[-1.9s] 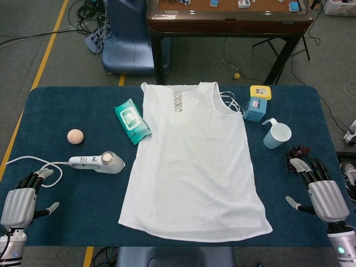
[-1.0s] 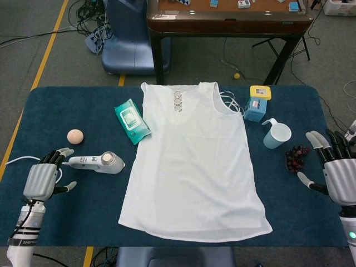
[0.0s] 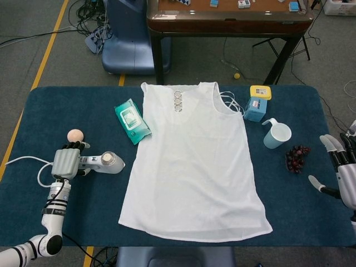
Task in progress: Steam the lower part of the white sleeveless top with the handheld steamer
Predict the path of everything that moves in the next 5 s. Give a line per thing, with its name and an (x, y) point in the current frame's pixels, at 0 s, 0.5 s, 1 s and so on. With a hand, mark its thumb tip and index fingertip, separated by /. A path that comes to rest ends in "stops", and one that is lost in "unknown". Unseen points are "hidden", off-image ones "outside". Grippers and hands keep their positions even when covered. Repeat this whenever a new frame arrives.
white handheld steamer: (99, 163) (99, 163) (99, 163) (99, 162) (101, 161) (101, 160) (102, 160) (110, 164) (130, 173) (148, 181) (157, 182)
left robot hand: (90, 169)/(90, 146) (91, 168)/(92, 147) (92, 166)/(94, 149) (93, 165)/(95, 152) (95, 165)/(96, 153) (94, 164)/(95, 152) (94, 164)/(95, 152) (101, 168)/(102, 155) (120, 175)/(121, 162) (137, 181)/(140, 168) (146, 182)/(150, 170)
right robot hand: (309, 176)/(320, 137) (310, 178)/(321, 138) (311, 179)/(322, 139) (312, 180)/(323, 140) (311, 181)/(322, 141) (306, 182)/(316, 142) (291, 187)/(294, 149) (267, 194)/(258, 165) (249, 207)/(230, 187) (245, 214)/(225, 197) (244, 215)/(224, 199)

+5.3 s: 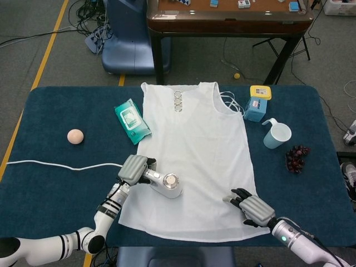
white handheld steamer: (161, 182) (172, 190) (170, 185) (156, 174) (136, 166) (137, 169) (159, 183) (154, 185) (140, 182) (125, 180) (134, 185)
left robot hand: (151, 182)/(154, 170) (162, 190)/(166, 177) (160, 185)/(164, 172) (146, 175)/(150, 163) (127, 168)/(129, 156) (127, 171)/(130, 158) (149, 183)/(152, 171) (144, 185)/(147, 173) (131, 184)/(134, 171) (115, 182)/(118, 170) (123, 186)/(127, 173)

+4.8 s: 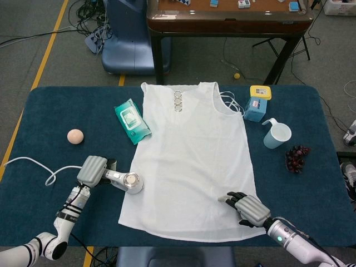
white handheld steamer: (121, 180) (152, 193) (162, 188) (156, 177) (155, 178) (159, 192) (156, 201) (136, 186) (106, 168) (94, 165) (93, 167)
left robot hand: (111, 182)/(113, 169) (142, 192)/(147, 179) (153, 188)/(158, 176) (147, 177)/(151, 164) (146, 179)/(150, 166) (149, 192)/(155, 180) (146, 201)/(152, 189) (126, 187)/(130, 174) (96, 172)/(97, 159) (85, 169)/(87, 154) (85, 172)/(90, 154)
right robot hand: (239, 216)/(218, 199) (241, 215)/(220, 198) (240, 215)/(220, 198) (239, 215)/(219, 199) (239, 215)/(218, 199) (239, 216)/(219, 199) (238, 216)/(219, 199) (235, 212)/(222, 188) (245, 200)/(235, 165) (252, 194)/(246, 156) (253, 193)/(246, 156)

